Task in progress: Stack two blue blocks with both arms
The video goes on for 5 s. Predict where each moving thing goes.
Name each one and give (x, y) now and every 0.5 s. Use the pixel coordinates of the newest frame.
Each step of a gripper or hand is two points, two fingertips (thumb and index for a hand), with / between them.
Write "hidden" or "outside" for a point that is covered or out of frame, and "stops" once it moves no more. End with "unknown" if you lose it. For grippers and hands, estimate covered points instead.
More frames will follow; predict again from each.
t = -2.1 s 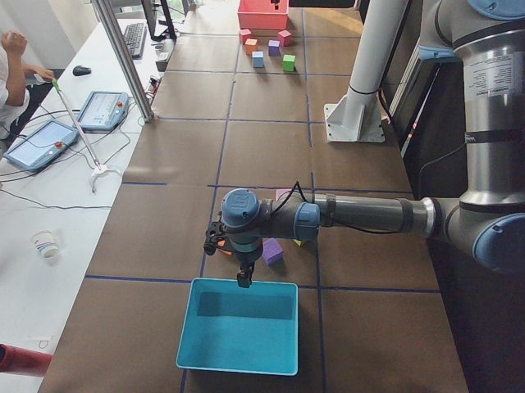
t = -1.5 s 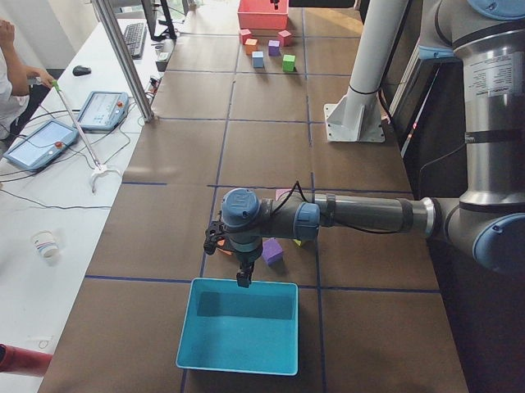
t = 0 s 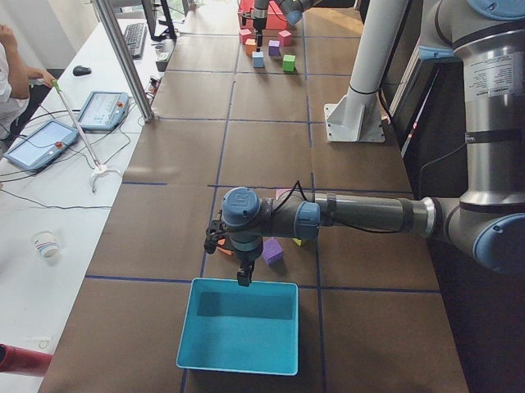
light blue block: (258, 59) (258, 59) (256, 61) (253, 68) (249, 75) (246, 94) (246, 106) (248, 116) stops
left gripper: (244, 285)/(245, 275) (244, 285)/(245, 275) (244, 285)/(245, 275) (243, 284)/(245, 275) (243, 284)/(244, 274) (243, 284)/(244, 274) (243, 283)/(244, 273) (243, 282)/(244, 272) (236, 273)/(238, 263) (226, 261)/(229, 252) (217, 249)/(220, 240)
right gripper: (258, 49)/(258, 45) (258, 56)/(258, 51) (257, 63)/(257, 58) (254, 71)/(254, 65) (250, 78)/(250, 72) (246, 97)/(246, 90) (244, 109)/(245, 101) (244, 116)/(245, 109) (244, 88)/(245, 83) (244, 49)/(245, 45) (244, 11)/(244, 7)
hand on the left: (1, 27)/(4, 25) (17, 43)/(21, 41) (27, 54)/(33, 51) outside outside outside outside outside outside outside (3, 10)/(2, 5)
hand on the right: (54, 79)/(52, 86) (54, 79)/(52, 86) (54, 79)/(51, 86) (53, 79)/(51, 86) (53, 79)/(50, 86) (51, 77)/(48, 84) (49, 75)/(45, 82) (47, 74)/(42, 81) (51, 73)/(47, 80) (57, 72)/(53, 79) (63, 71)/(59, 78)

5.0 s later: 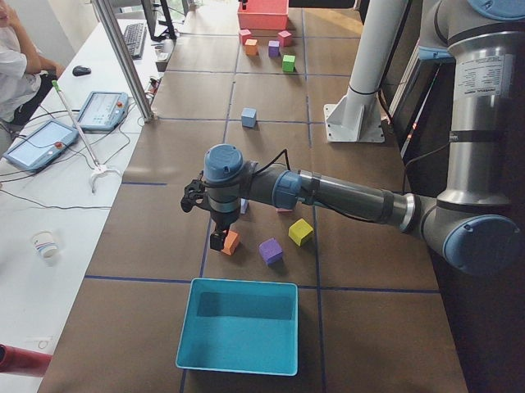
light blue block: (240, 202) (240, 202) (240, 202) (240, 202) (240, 202) (239, 197) (235, 176) (238, 138) (242, 111) (244, 110) (246, 108)
left gripper: (217, 249)/(220, 240) (223, 222)/(226, 214) (229, 205)/(232, 197) (231, 207)/(234, 199) (232, 210)/(237, 201) (231, 206)/(236, 196) (228, 183)/(233, 175) (233, 143)/(235, 136) (238, 116)/(240, 110) (241, 114)/(243, 108) (243, 113)/(245, 106)
hand on the left: (3, 10)/(2, 5) (2, 13)/(1, 8) (2, 15)/(1, 11) outside outside outside outside outside (12, 17)/(11, 14) (30, 39)/(33, 38) (49, 60)/(54, 63)
hand on the right: (63, 71)/(59, 78) (60, 73)/(56, 79) (56, 75)/(51, 81) (49, 77)/(43, 84) (46, 78)/(39, 86) (49, 77)/(42, 85) (58, 75)/(52, 82) (64, 70)/(59, 76) (66, 66)/(62, 72) stops

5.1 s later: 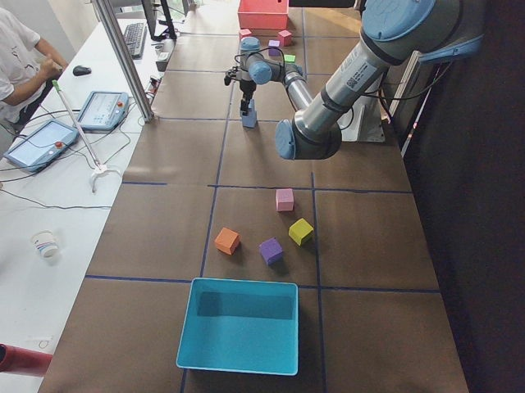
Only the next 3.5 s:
left gripper: (244, 112)/(246, 106) (230, 126)/(229, 120) (216, 140)/(211, 134) (221, 186)/(218, 180) (232, 242)/(232, 234) (243, 298)/(245, 288) (244, 301)/(247, 291) (246, 302)/(250, 293)
hand on the right: (66, 66)/(62, 72) (62, 72)/(58, 78) (58, 77)/(54, 83) (56, 80)/(52, 85) (56, 81)/(51, 86) stops

